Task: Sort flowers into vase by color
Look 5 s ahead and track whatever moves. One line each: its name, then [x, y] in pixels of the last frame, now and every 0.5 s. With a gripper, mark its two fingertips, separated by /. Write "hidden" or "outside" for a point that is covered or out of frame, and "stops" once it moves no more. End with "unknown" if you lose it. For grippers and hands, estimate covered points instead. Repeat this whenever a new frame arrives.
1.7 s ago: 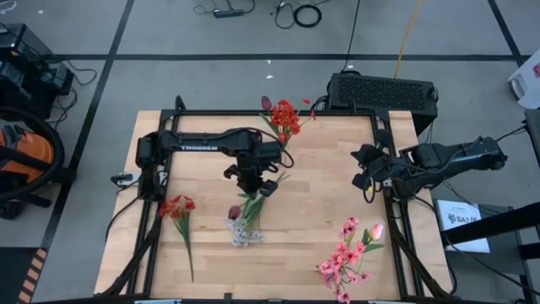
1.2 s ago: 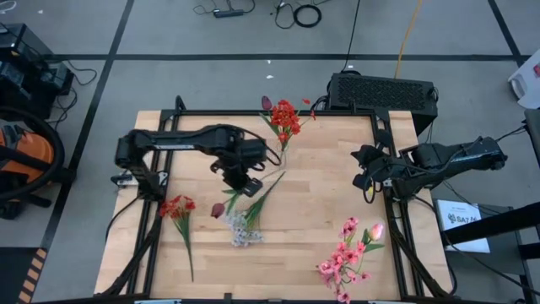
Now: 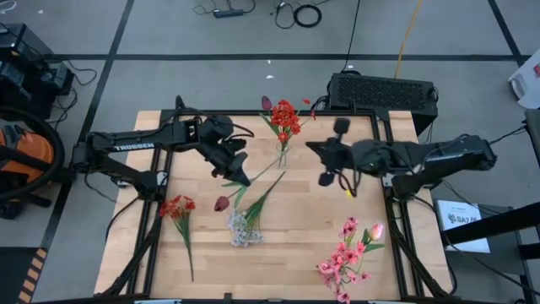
dark purple tulip: [242, 187] [245, 190] [248, 193] [248, 193] [251, 189] [253, 183] [248, 152] [245, 126] [245, 123] [244, 116] [244, 116]
robot's left gripper: [249, 185]/[249, 185] [257, 187]/[257, 187] [259, 188]/[259, 188] [259, 188]/[259, 188] [261, 184]/[262, 184] [252, 144]/[252, 145] [220, 118]/[221, 125] [255, 123]/[256, 132] [246, 124]/[248, 133] [254, 128]/[255, 138] [258, 125]/[259, 134]
robot's right gripper: [307, 143]/[307, 143] [278, 164]/[278, 162] [273, 172]/[270, 165] [272, 169]/[272, 168] [280, 169]/[280, 169] [282, 169]/[282, 169] [272, 147]/[272, 147] [259, 150]/[259, 150] [261, 142]/[261, 142] stops

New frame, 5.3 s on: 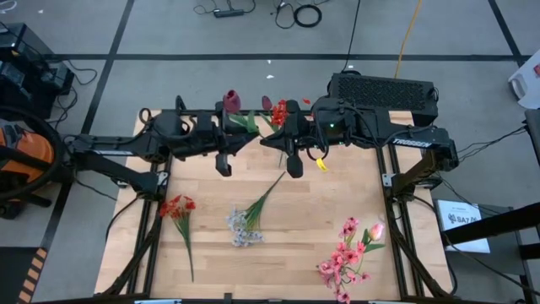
dark purple tulip: [245, 117] [238, 110] [231, 102] [243, 104] [260, 109] [278, 114] [282, 121] [279, 128] [271, 137] [261, 149] [262, 151]
robot's left gripper: [260, 127]/[260, 132] [261, 127]/[261, 128] [238, 111]/[238, 112] [256, 121]/[256, 121] [270, 119]/[270, 119] [278, 125]/[279, 125] [280, 135]/[280, 136] [277, 135]/[279, 140] [266, 128]/[269, 136] [238, 135]/[243, 141] [225, 152]/[231, 156]
robot's right gripper: [262, 141]/[262, 141] [271, 138]/[271, 134] [321, 141]/[324, 134] [329, 159]/[332, 153] [324, 164]/[326, 160] [324, 164]/[326, 159] [324, 164]/[326, 159] [324, 162]/[326, 158] [324, 162]/[326, 158] [324, 161]/[326, 157] [330, 169]/[333, 165]

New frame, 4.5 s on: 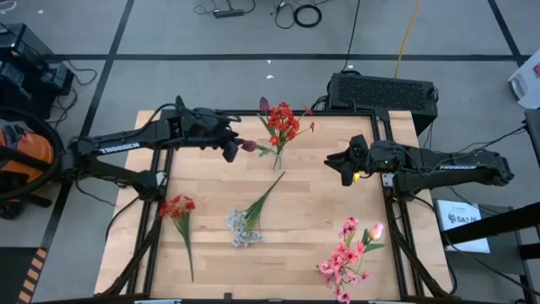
red flower bunch: [180, 220] [180, 220] [180, 220] [180, 220] [180, 220] [180, 220] [180, 220] [184, 218] [192, 188] [204, 129] [219, 102]
robot's left gripper: [238, 135]/[243, 141] [225, 152]/[231, 156] [221, 166]/[228, 169] [222, 189]/[231, 190] [193, 218]/[202, 219] [185, 231]/[194, 231] [180, 228]/[190, 228] [185, 228]/[192, 228] [206, 199]/[207, 199] [213, 138]/[213, 138] [236, 118]/[236, 118]
robot's right gripper: [324, 161]/[326, 157] [330, 169]/[333, 165] [332, 172]/[335, 168] [332, 173]/[335, 168] [333, 177]/[335, 172] [333, 178]/[335, 172] [335, 178]/[337, 173] [334, 178]/[336, 172] [333, 177]/[335, 172] [332, 172]/[335, 168] [329, 170]/[333, 166]

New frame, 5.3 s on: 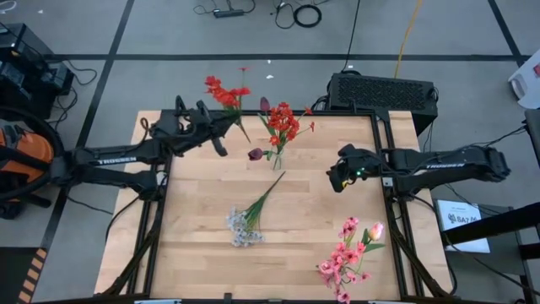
red flower bunch: [230, 101] [250, 110] [265, 121] [273, 130] [275, 134] stops
robot's left gripper: [239, 115]/[239, 115] [257, 122]/[257, 122] [269, 132]/[269, 132] [276, 145]/[276, 146] [276, 147]/[276, 149] [274, 144]/[275, 152] [261, 142]/[263, 149] [243, 149]/[245, 156] [233, 174]/[235, 177] [241, 192]/[241, 192] [254, 199]/[255, 199]
robot's right gripper: [326, 172]/[330, 168] [320, 170]/[323, 166] [320, 170]/[323, 166] [320, 170]/[323, 166] [320, 170]/[323, 166] [320, 170]/[323, 167] [320, 170]/[323, 166] [320, 170]/[323, 166] [319, 178]/[321, 172] [303, 191]/[303, 184] [288, 202]/[286, 195]

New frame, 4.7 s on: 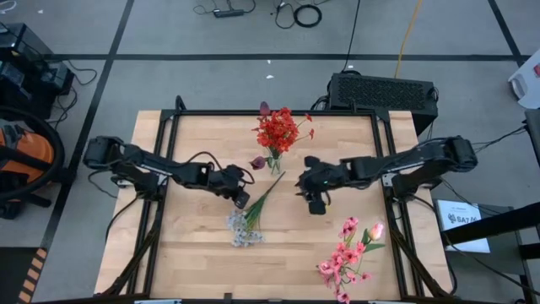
pale blue flower bunch: [250, 220] [250, 220] [250, 220] [250, 220] [247, 220] [260, 209] [286, 206] [329, 171] [383, 128] [380, 122] [360, 135]
robot's left gripper: [247, 194]/[247, 195] [253, 202]/[254, 203] [240, 209]/[241, 210] [232, 201]/[232, 202] [232, 200]/[232, 201] [232, 200]/[232, 201] [232, 200]/[232, 201] [232, 196]/[233, 197] stops
robot's right gripper: [295, 194]/[295, 186] [279, 206]/[276, 199] [265, 211]/[261, 203] [259, 210]/[256, 201] [258, 214]/[256, 206] [275, 205]/[275, 205] [300, 199]/[300, 199] [330, 185]/[330, 185] [377, 147]/[377, 147] [368, 147]/[368, 147] [359, 154]/[359, 154]

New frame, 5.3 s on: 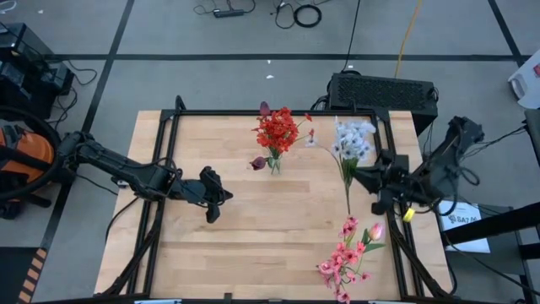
pale blue flower bunch: [350, 149] [346, 174] [343, 196] [345, 207] [343, 215] [342, 225] [341, 233] [339, 242] [337, 250] [336, 258] [335, 265]
robot's right gripper: [350, 169]/[350, 169] [344, 196]/[344, 196] [339, 214]/[339, 214] [343, 225]/[343, 225] [341, 232]/[341, 232] [339, 241]/[339, 241] [341, 240]/[341, 240] [339, 251]/[339, 251] [339, 257]/[339, 257] [340, 265]/[340, 265] [339, 268]/[339, 268]

